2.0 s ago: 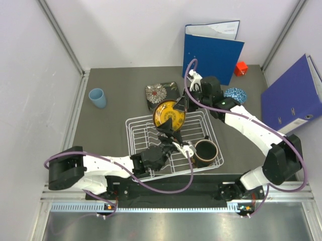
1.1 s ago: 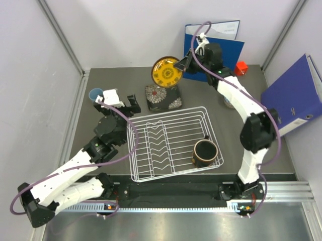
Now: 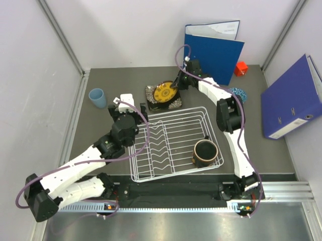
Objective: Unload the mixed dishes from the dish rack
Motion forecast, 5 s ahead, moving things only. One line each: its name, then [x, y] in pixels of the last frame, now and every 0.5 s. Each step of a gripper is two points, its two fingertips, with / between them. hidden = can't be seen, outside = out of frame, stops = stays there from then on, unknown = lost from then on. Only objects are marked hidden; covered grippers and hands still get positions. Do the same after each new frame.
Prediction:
white wire dish rack: [174, 144] [174, 144] [174, 144] [174, 144] [174, 144] [174, 144] [173, 143] [171, 140] [168, 136] [166, 133] [165, 132]
black mug with skull pattern: [205, 153] [205, 153] [205, 153] [205, 153] [205, 153] [205, 153] [204, 153] [201, 151] [197, 148] [194, 145] [194, 145]
robot's left gripper: [122, 107]/[142, 106] [123, 108]/[143, 107] [125, 109]/[145, 108] [126, 108]/[146, 108] [124, 117]/[144, 115] [120, 134]/[138, 128] [128, 141]/[133, 139] [127, 136]/[127, 136] [125, 128]/[125, 128] [113, 122]/[130, 118] [117, 119]/[134, 114]
robot's right gripper: [171, 88]/[171, 88] [170, 91]/[173, 92] [170, 91]/[180, 93] [179, 74]/[190, 76] [203, 112]/[216, 114] [205, 128]/[217, 130] [208, 130]/[209, 130] [207, 130]/[207, 130] [203, 127]/[203, 127] [201, 125]/[202, 125] [198, 121]/[205, 122]

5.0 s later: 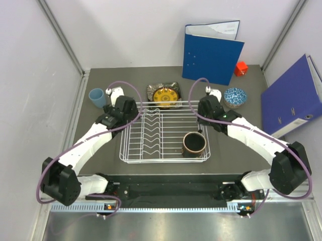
black mug with skull pattern: [194, 145] [194, 145] [194, 145] [193, 145] [185, 141] [179, 138] [179, 137] [180, 136] [181, 136] [182, 138] [181, 133]
robot's left gripper: [117, 118]/[134, 113] [131, 110]/[148, 107] [167, 130]/[181, 133] [173, 139]/[180, 141] [164, 138]/[171, 140] [158, 136]/[171, 139] [162, 139]/[173, 141] [166, 140]/[173, 142] [172, 144]/[179, 146] [172, 145]/[180, 148] [160, 133]/[170, 134]
robot's right gripper: [198, 119]/[206, 119] [204, 107]/[212, 108] [209, 134]/[210, 134] [205, 144]/[205, 144] [198, 142]/[198, 142] [188, 137]/[190, 137] [197, 117]/[197, 117] [192, 110]/[192, 110] [184, 113]/[184, 113] [188, 121]/[188, 121] [192, 126]/[192, 126]

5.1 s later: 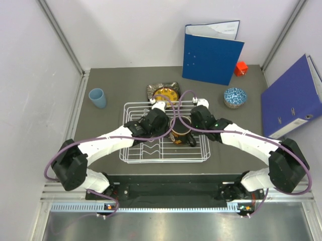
black mug with skull pattern: [181, 131] [183, 131] [184, 131] [184, 131] [183, 131] [182, 131] [186, 126] [184, 107] [185, 83] [175, 87] [172, 90]
robot's left gripper: [160, 130]/[170, 132] [157, 128]/[171, 130] [157, 127]/[172, 129] [158, 125]/[173, 128] [157, 124]/[173, 126] [155, 126]/[170, 129] [154, 125]/[170, 128] [143, 120]/[161, 119] [142, 106]/[156, 104] [159, 101]/[169, 102] [164, 97]/[171, 100]
robot's right gripper: [193, 128]/[193, 128] [195, 125]/[200, 125] [197, 128]/[204, 126] [192, 141]/[198, 137] [189, 143]/[195, 140] [187, 142]/[189, 141] [194, 142]/[195, 141] [189, 122]/[191, 122] [178, 99]/[179, 99] [172, 102]/[172, 102] [169, 106]/[168, 106]

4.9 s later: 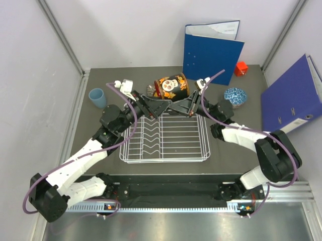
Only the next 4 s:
black mug with skull pattern: [172, 89] [168, 94] [167, 95] [155, 88] [130, 76] [124, 83] [122, 90] stops
robot's left gripper: [163, 98]/[171, 100] [166, 95]/[169, 96] [170, 95]/[170, 95] [160, 84]/[161, 84] [134, 65]/[135, 65] [127, 77]/[128, 77] [126, 88]/[128, 87] [121, 89]/[130, 85] [115, 63]/[132, 56]
robot's right gripper: [169, 105]/[169, 106] [165, 110]/[165, 111] [165, 112]/[164, 112] [167, 107]/[172, 106] [180, 103]/[195, 104] [181, 108]/[196, 108] stops

